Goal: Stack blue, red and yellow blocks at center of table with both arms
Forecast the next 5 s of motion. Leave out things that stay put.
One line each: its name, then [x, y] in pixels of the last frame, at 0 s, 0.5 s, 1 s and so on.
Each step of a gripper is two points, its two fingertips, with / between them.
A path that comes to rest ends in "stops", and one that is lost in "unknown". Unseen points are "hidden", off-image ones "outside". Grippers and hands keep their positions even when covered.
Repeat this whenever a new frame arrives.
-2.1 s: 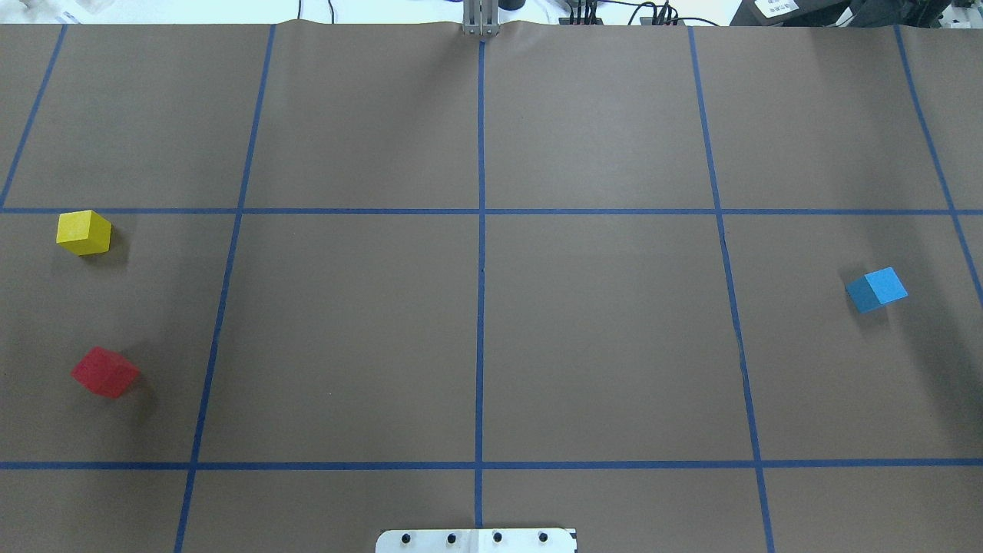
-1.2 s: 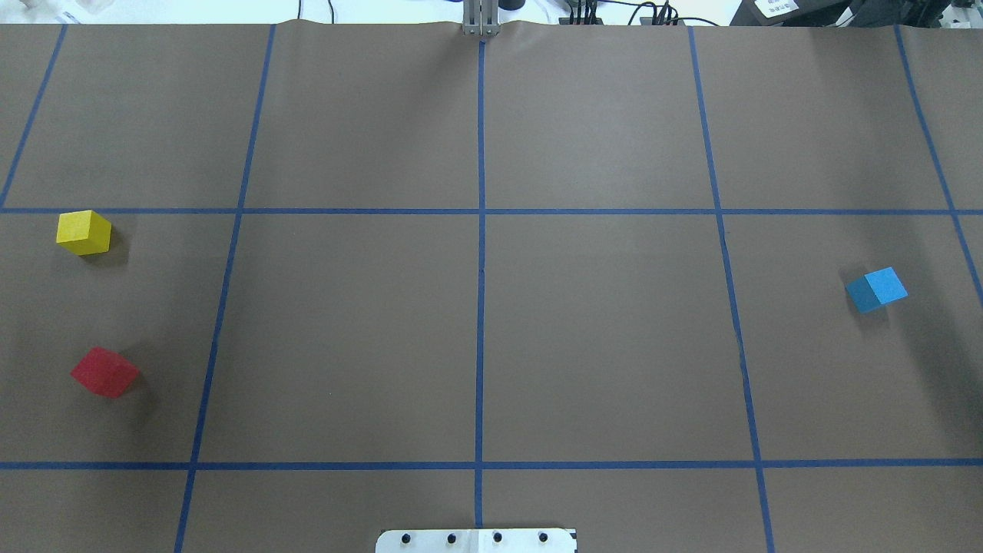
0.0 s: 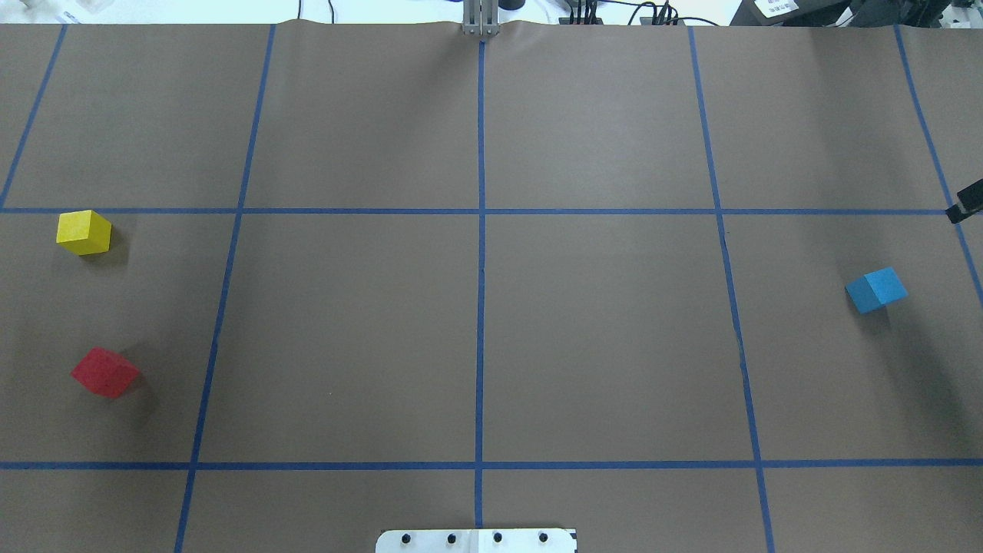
blue block: [877, 290] [877, 290] [877, 290] [877, 290] [873, 291] [857, 257] [825, 207] [671, 166] [554, 173] [500, 184] [478, 207]
robot's right gripper: [955, 217]/outside [889, 253]/[939, 241] [870, 288]/[918, 274] [862, 297]/[907, 283] [856, 294]/[895, 281] [861, 278]/[886, 269] [818, 205]/[845, 198] [660, 163]/[691, 158] [538, 172]/[569, 167] [486, 183]/[517, 180] [464, 209]/[496, 208]

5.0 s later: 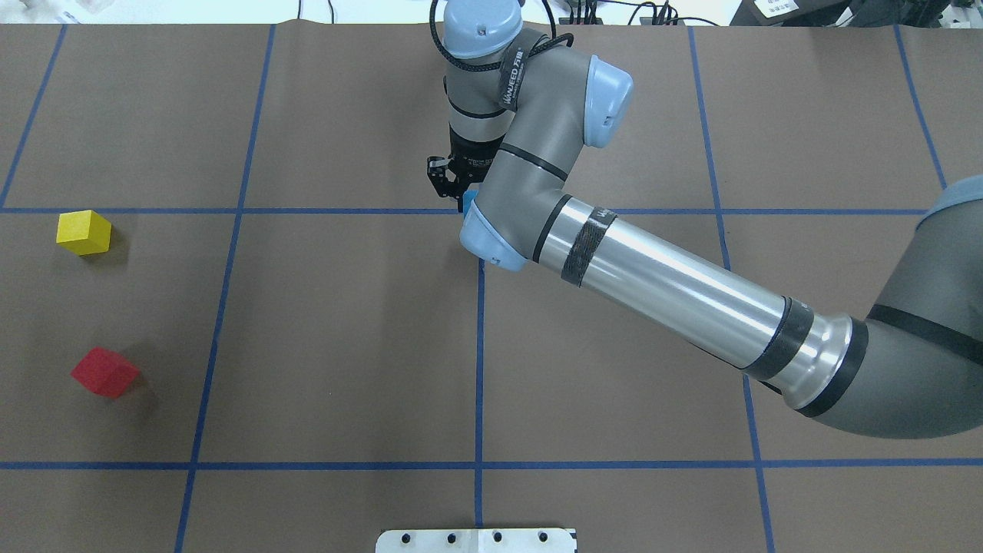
blue block: [478, 206] [482, 223] [484, 235] [485, 246] stops
robot's left gripper: outside outside outside outside outside outside outside [20, 265]/[80, 280] [75, 306]/[128, 328] [67, 331]/[119, 355] [69, 344]/[119, 369]
robot's right gripper: [465, 208]/[496, 207] [468, 224]/[499, 225] [469, 238]/[501, 238] [471, 245]/[503, 245] [456, 242]/[508, 245] [459, 216]/[518, 221] [565, 164]/[626, 169] [635, 154]/[693, 153] [648, 161]/[705, 158] stops

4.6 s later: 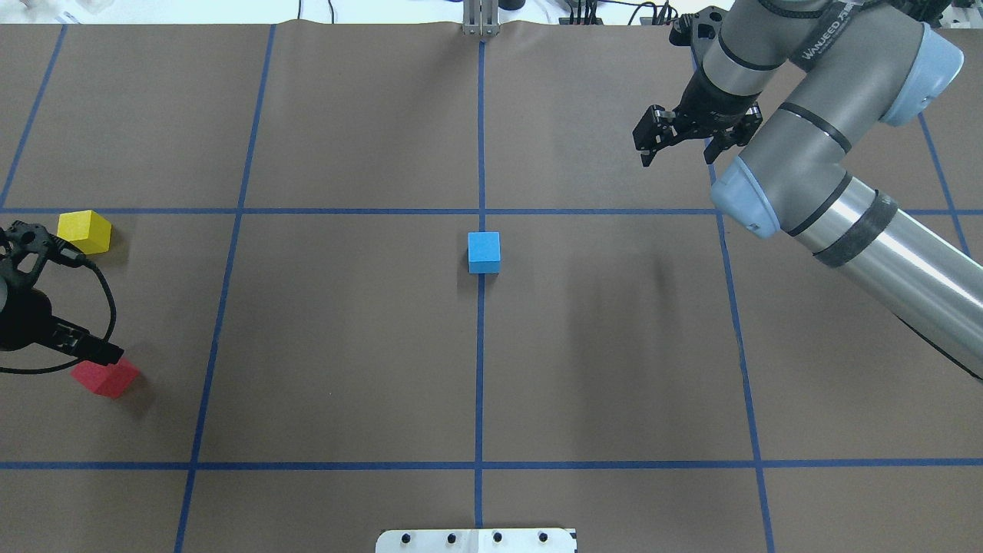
red block: [106, 372] [106, 372] [106, 372] [106, 372] [107, 373] [108, 373] [129, 354] [230, 298] [353, 251] [446, 235] [471, 233]
robot's left gripper: [66, 332]/[118, 356] [70, 345]/[119, 370] [74, 354]/[123, 380] [82, 362]/[130, 388] [88, 360]/[135, 385] [99, 366]/[126, 380] [105, 352]/[134, 365] [216, 286]/[251, 293] [336, 246]/[371, 250] [431, 239]/[465, 236] [463, 234]/[497, 231]

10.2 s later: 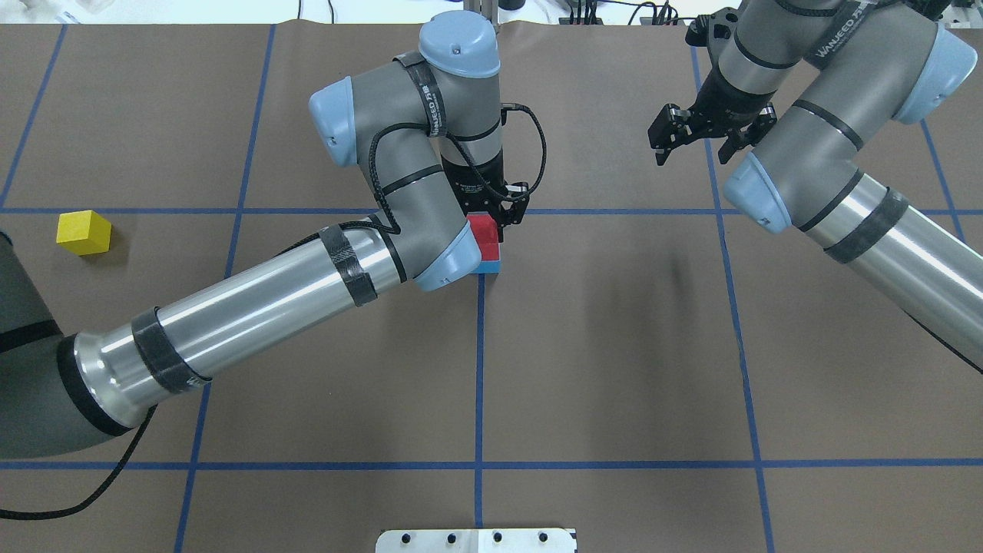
robot's left gripper: [467, 240]/[500, 239] [467, 240]/[500, 238] [464, 239]/[503, 238] [460, 238]/[507, 236] [461, 226]/[520, 224] [438, 187]/[502, 183] [270, 168]/[331, 163] [119, 172]/[180, 172] [51, 182]/[111, 182] [43, 194]/[101, 194] [35, 205]/[93, 204]

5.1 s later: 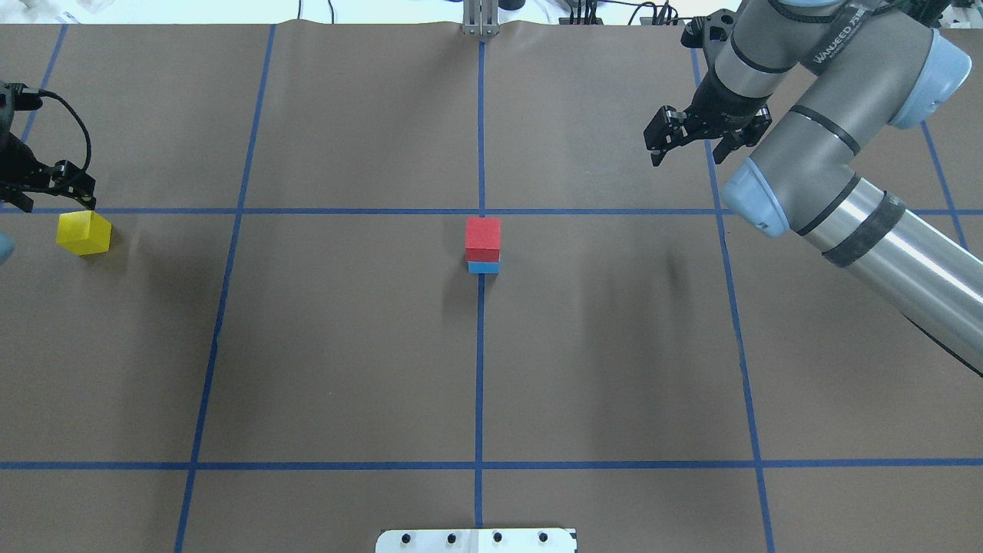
yellow block: [84, 232] [84, 232] [84, 232] [84, 232] [83, 235] [134, 206] [249, 190] [371, 176] [468, 164] hidden [478, 214]
robot's left gripper: [34, 207]/[93, 205] [51, 213]/[108, 209] [56, 228]/[112, 225] [60, 229]/[109, 226] [62, 232]/[96, 230] [119, 199]/[155, 197] [235, 172]/[272, 174] [360, 172]/[397, 173] [452, 176]/[490, 177] [458, 200]/[495, 202] [460, 208]/[496, 210]

